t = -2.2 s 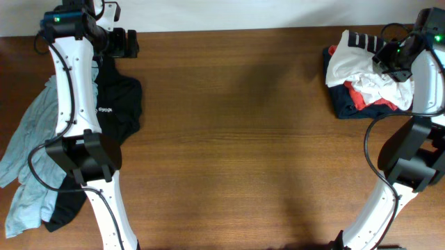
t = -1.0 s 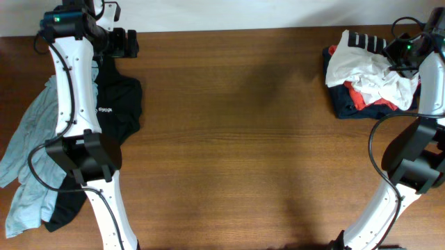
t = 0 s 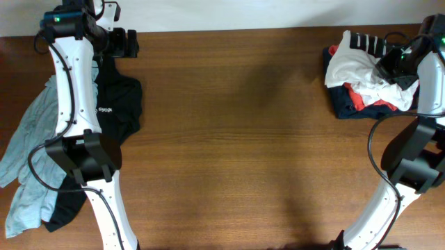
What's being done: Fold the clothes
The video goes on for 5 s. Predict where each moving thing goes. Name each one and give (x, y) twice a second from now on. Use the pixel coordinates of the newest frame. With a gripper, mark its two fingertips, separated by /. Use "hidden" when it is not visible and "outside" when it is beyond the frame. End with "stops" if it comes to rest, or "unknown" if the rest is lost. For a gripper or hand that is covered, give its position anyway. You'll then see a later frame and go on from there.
robot's right gripper: (380, 75)/(380, 75) (378, 89)/(378, 89) (379, 90)/(384, 94) (407, 84)/(425, 100) (403, 77)/(416, 88) (399, 77)/(410, 87) (398, 92)/(399, 92) (385, 103)/(393, 110) (400, 76)/(414, 88) (402, 70)/(416, 82) (393, 68)/(409, 76)

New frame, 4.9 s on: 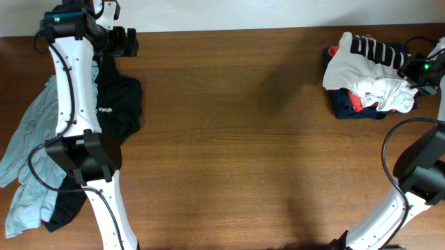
robot's right gripper: (397, 70)/(412, 79) (360, 43)/(383, 41) (346, 65)/(367, 63) (349, 58)/(378, 56) (379, 6)/(417, 7) (337, 27)/(368, 26) (333, 30)/(370, 26) (340, 64)/(390, 51) (315, 142)/(352, 138) (312, 152)/(346, 150) (313, 152)/(347, 150)

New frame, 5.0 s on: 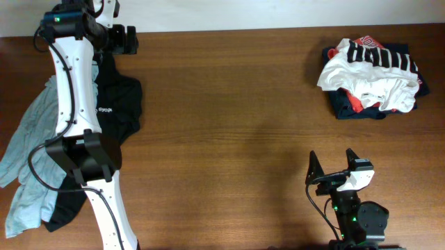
robot's left gripper: (105, 45)/(138, 44) (105, 45)/(138, 44) (106, 48)/(139, 48) outside/(141, 3) (106, 49)/(146, 55) (115, 110)/(154, 117) (118, 145)/(156, 150) (118, 159)/(155, 162) (114, 158)/(152, 159) stops

